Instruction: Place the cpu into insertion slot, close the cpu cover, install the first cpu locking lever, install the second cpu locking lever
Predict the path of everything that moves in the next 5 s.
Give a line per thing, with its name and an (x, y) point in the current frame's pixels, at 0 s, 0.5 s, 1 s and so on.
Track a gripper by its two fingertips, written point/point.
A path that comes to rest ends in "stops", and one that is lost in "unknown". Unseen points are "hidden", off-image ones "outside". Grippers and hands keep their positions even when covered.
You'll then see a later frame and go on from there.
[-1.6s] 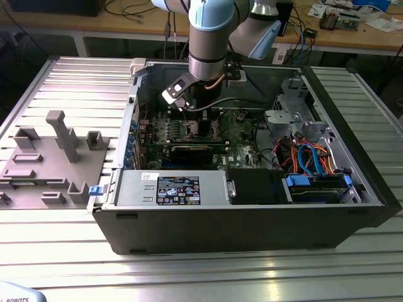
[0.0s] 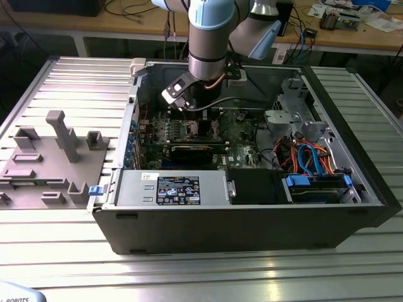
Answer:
gripper: (202, 136)/(201, 124) (203, 137)/(203, 125) (203, 136)/(202, 124) (203, 137)/(202, 125) (203, 137)/(202, 125) (203, 137)/(202, 125) (203, 138)/(202, 124) (203, 136)/(202, 122) (204, 134)/(203, 120) (204, 129)/(203, 122) (204, 121)/(204, 120)

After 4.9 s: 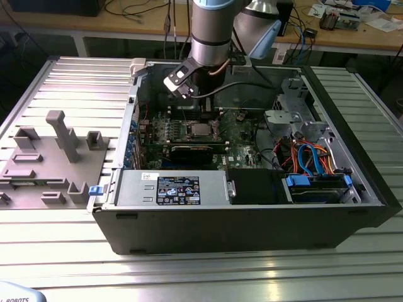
gripper: (204, 122)/(204, 121) (204, 116)/(204, 116) (205, 113)/(205, 113) (205, 113)/(205, 112) (205, 113)/(205, 113) (205, 114)/(205, 113) (205, 114)/(205, 113) (207, 114)/(207, 113) (210, 114)/(210, 113) stops

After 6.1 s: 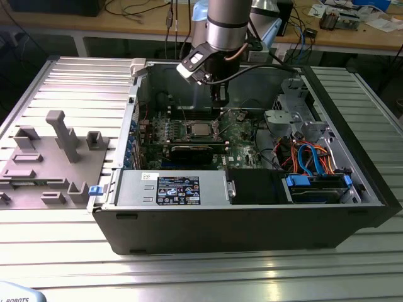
gripper: (215, 114)/(215, 113) (216, 114)/(216, 113) (217, 114)/(217, 113) (218, 114)/(218, 113) (219, 114)/(219, 113) (221, 113)/(221, 113) (222, 113)/(222, 113) (224, 113)/(224, 113) (225, 113)/(225, 113) (226, 113)/(226, 113) (228, 113)/(228, 113)

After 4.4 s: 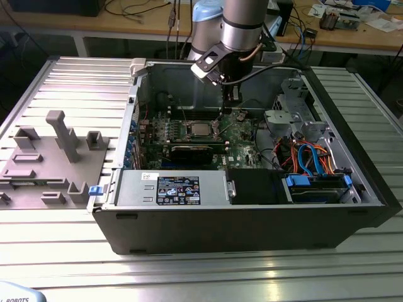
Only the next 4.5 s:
gripper: (226, 113)/(226, 113) (228, 113)/(228, 113) (230, 113)/(230, 113) (231, 113)/(231, 112) (233, 112)/(233, 112) (236, 112)/(236, 112) (238, 112)/(238, 112) (240, 112)/(240, 112) (243, 112)/(243, 112) (245, 112)/(245, 112)

